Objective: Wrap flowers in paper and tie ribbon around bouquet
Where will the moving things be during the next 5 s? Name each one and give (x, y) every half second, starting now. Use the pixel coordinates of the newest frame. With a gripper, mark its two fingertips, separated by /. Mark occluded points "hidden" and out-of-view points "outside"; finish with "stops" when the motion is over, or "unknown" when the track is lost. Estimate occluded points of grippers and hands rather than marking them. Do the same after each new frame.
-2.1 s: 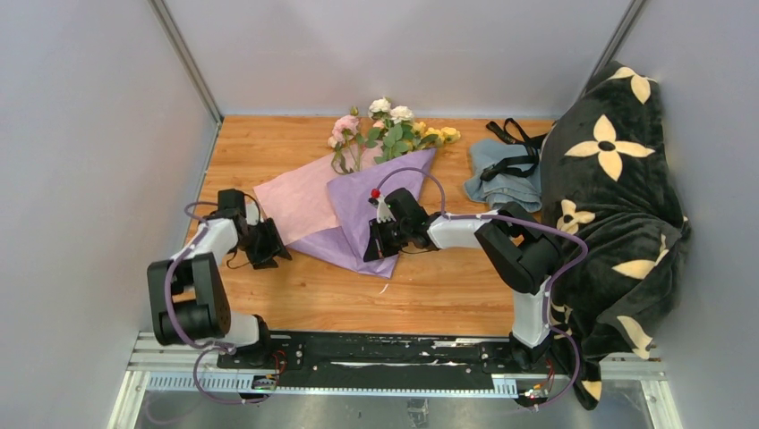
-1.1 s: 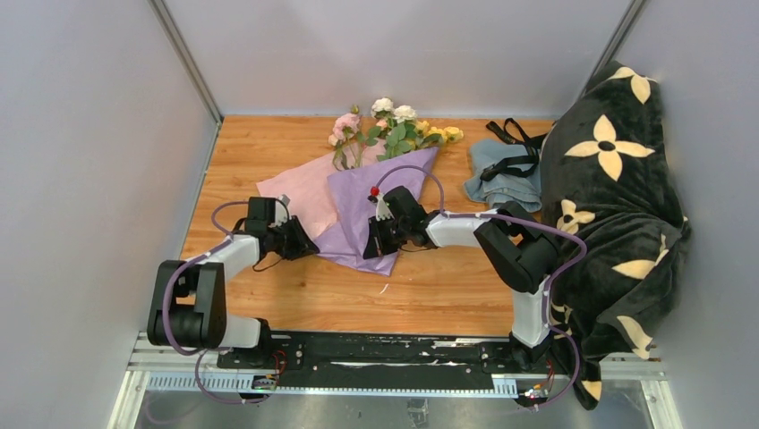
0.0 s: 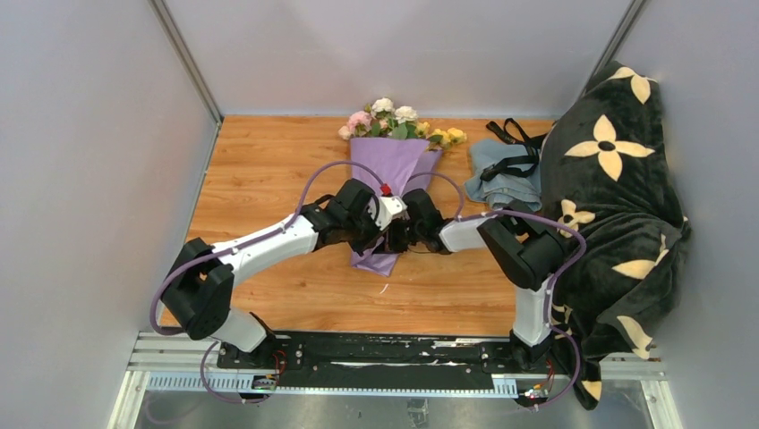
purple and pink wrapping paper: (387, 196) (388, 199) (392, 215) (393, 217) (393, 217) (393, 217) (393, 217) (397, 219) (395, 221) (393, 223) (389, 225)
bunch of flowers: (395, 127) (397, 130) (397, 141) stops
robot's left gripper: (375, 245)/(375, 245) (376, 252)/(376, 252) (382, 275)/(382, 275) (382, 275)/(382, 275) (382, 273)/(382, 276) (401, 253)/(401, 263) (391, 271)/(391, 274) (394, 270)/(393, 279) (397, 271)/(395, 282) (415, 282)/(411, 296) (379, 221)/(381, 223)
robot's right gripper: (368, 251)/(368, 251) (399, 236)/(401, 237) (436, 225)/(443, 228) (429, 226)/(442, 235) (412, 225)/(412, 225) (419, 224)/(419, 224) (421, 225)/(421, 225) (453, 208)/(465, 209) (425, 221)/(427, 221) (423, 230)/(424, 230) (420, 228)/(420, 228)

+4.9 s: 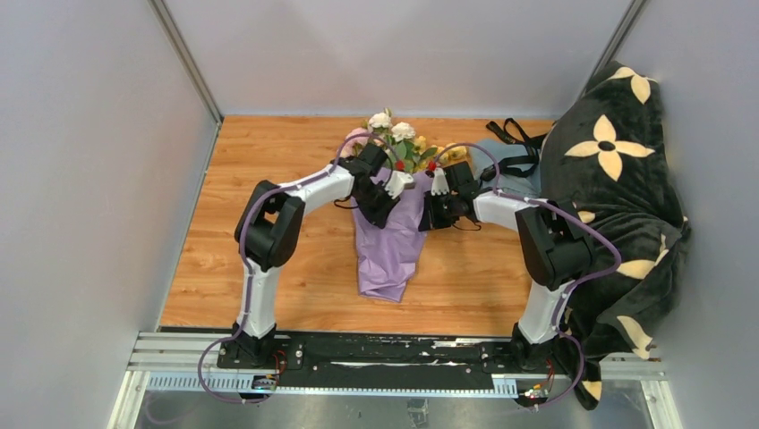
robot's left gripper: (385, 225)/(386, 226) (358, 180)/(362, 181) (344, 178)/(349, 180) (398, 262)/(399, 270) stops
robot's right gripper: (421, 229)/(421, 228) (419, 228)/(420, 227) (420, 227)/(420, 227) (429, 220)/(430, 220) (486, 147)/(500, 148) (487, 174)/(491, 175) (492, 167)/(498, 167) (476, 180)/(487, 181) (481, 174)/(488, 173) (487, 171)/(487, 171) (495, 154)/(495, 154)

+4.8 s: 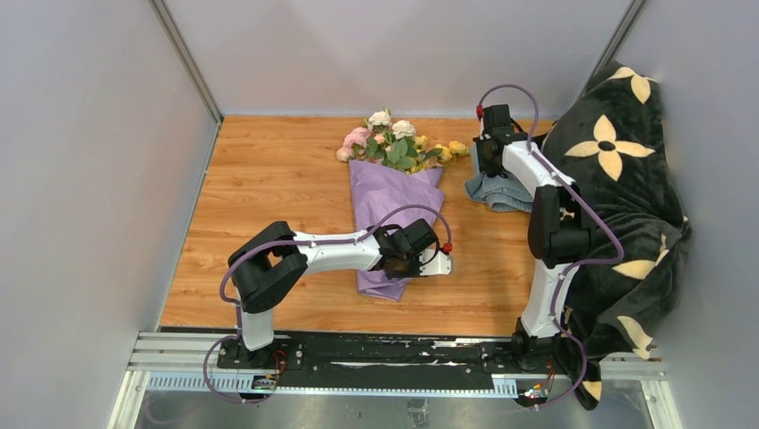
black ribbon: (508, 150) (510, 162) (503, 187) (479, 235) (478, 236) (478, 236) (478, 236) (479, 236) (470, 239) (468, 252) (468, 254)
robot's right gripper: (489, 169)/(489, 169) (503, 95)/(503, 95) (522, 129)/(522, 129) (467, 250)/(481, 252) (449, 238)/(470, 237) (492, 251)/(514, 256) (481, 250)/(501, 256) (485, 251)/(485, 251) (444, 269)/(463, 270) (438, 224)/(460, 228) (407, 230)/(421, 237)

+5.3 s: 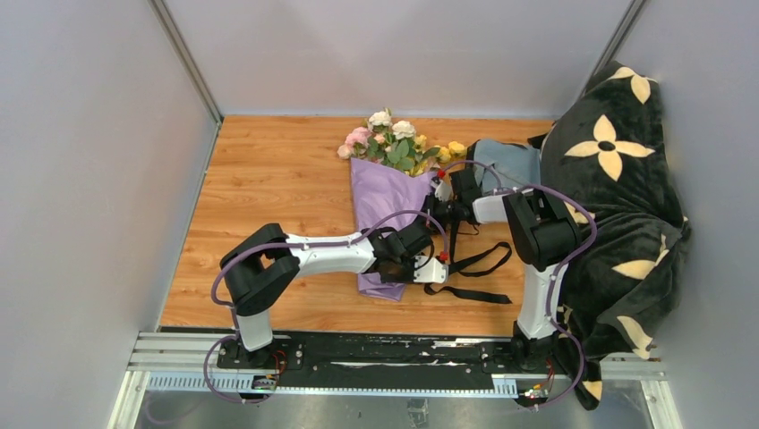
purple and pink wrapping paper: (389, 222) (388, 222) (387, 222) (388, 218) (391, 205) (393, 206) (385, 237) (377, 260) (372, 277) stops
bunch of flowers: (396, 143) (396, 143) (396, 143) (394, 139) (391, 129) (394, 127) (391, 151) (385, 169) (378, 180) stops
black ribbon: (467, 255) (469, 255) (466, 255) (448, 260) (417, 270) (386, 264) (358, 239) (357, 236) (367, 241) (378, 247) (379, 247)
robot's left gripper: (398, 269)/(397, 278) (442, 273)/(433, 301) (440, 293)/(440, 294) (373, 315)/(373, 315) (312, 311)/(312, 311) (309, 248)/(309, 248) (293, 160)/(293, 160) (278, 128)/(278, 128) (359, 176)/(359, 176) (383, 251)/(383, 251) (384, 252)/(384, 252)
robot's right gripper: (406, 232)/(406, 232) (406, 232)/(406, 232) (408, 233)/(408, 233) (410, 224)/(410, 224) (407, 199)/(407, 199) (409, 198)/(409, 198) (402, 246)/(402, 246) (393, 258)/(393, 258) (390, 280)/(391, 280) (402, 259)/(408, 258) (428, 226)/(449, 224)

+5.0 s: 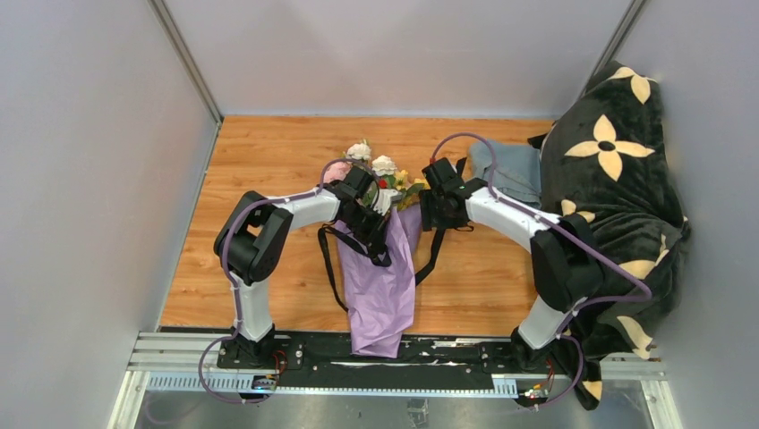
black ribbon: (379, 247) (381, 248) (376, 249) (367, 249) (365, 247) (371, 248) (377, 250) (384, 252) (391, 255) stops
robot's left gripper: (384, 252)/(384, 252) (382, 250)/(382, 250) (385, 236)/(385, 236) (385, 226)/(385, 226) (359, 169)/(359, 169) (431, 205)/(431, 205) (424, 215)/(424, 215) (416, 223)/(416, 223) (417, 228)/(419, 244) (403, 225)/(390, 252) (389, 250)/(385, 255)
robot's right gripper: (428, 228)/(449, 226) (437, 250)/(437, 250) (451, 208)/(451, 208) (370, 232)/(370, 232) (382, 258)/(382, 258) (370, 248)/(371, 248) (384, 238)/(388, 236) (406, 223)/(412, 222) (443, 221)/(450, 221) (430, 237)/(435, 236) (443, 252)/(450, 253)

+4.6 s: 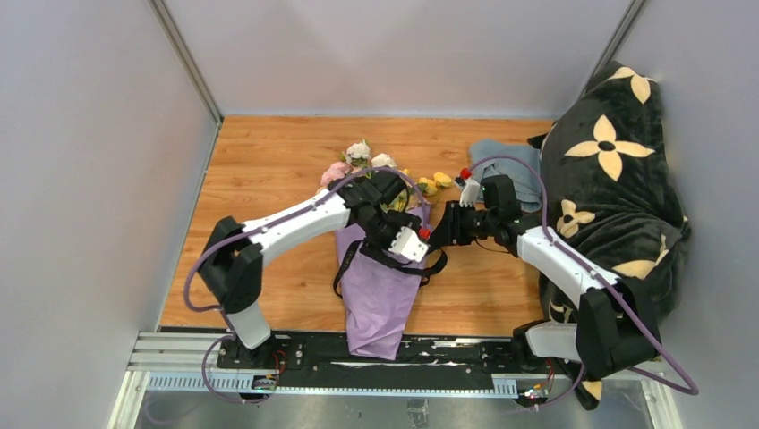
black ribbon: (391, 260) (396, 255) (396, 251) (393, 247) stops
robot's left gripper: (402, 233)/(387, 259) (387, 251)/(387, 252) (391, 242)/(391, 242) (388, 221)/(388, 221) (393, 222)/(393, 222) (394, 223)/(394, 223) (395, 224)/(395, 224) (394, 224)/(394, 224) (394, 225)/(394, 225) (394, 225)/(394, 225) (396, 232)/(396, 232)
robot's right gripper: (428, 240)/(433, 239) (444, 257)/(451, 257) (439, 260)/(439, 260) (437, 227)/(437, 227) (426, 245)/(436, 242) (417, 247)/(430, 241) (423, 238)/(423, 238) (437, 233)/(437, 233) (406, 217)/(406, 217) (394, 261)/(397, 259) (416, 235)/(424, 232)

